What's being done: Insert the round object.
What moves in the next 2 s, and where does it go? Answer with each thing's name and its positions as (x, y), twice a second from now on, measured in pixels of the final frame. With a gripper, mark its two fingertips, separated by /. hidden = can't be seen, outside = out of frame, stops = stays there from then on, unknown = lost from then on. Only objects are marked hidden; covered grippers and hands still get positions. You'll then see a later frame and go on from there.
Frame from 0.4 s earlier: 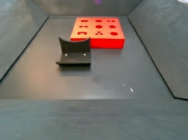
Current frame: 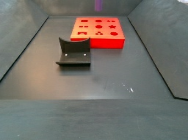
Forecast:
purple cylinder: (98, 6) (100, 11) (100, 13) (99, 14) (98, 16)
robot gripper: outside outside outside (95, 2)/(104, 2) (94, 8)/(103, 8)

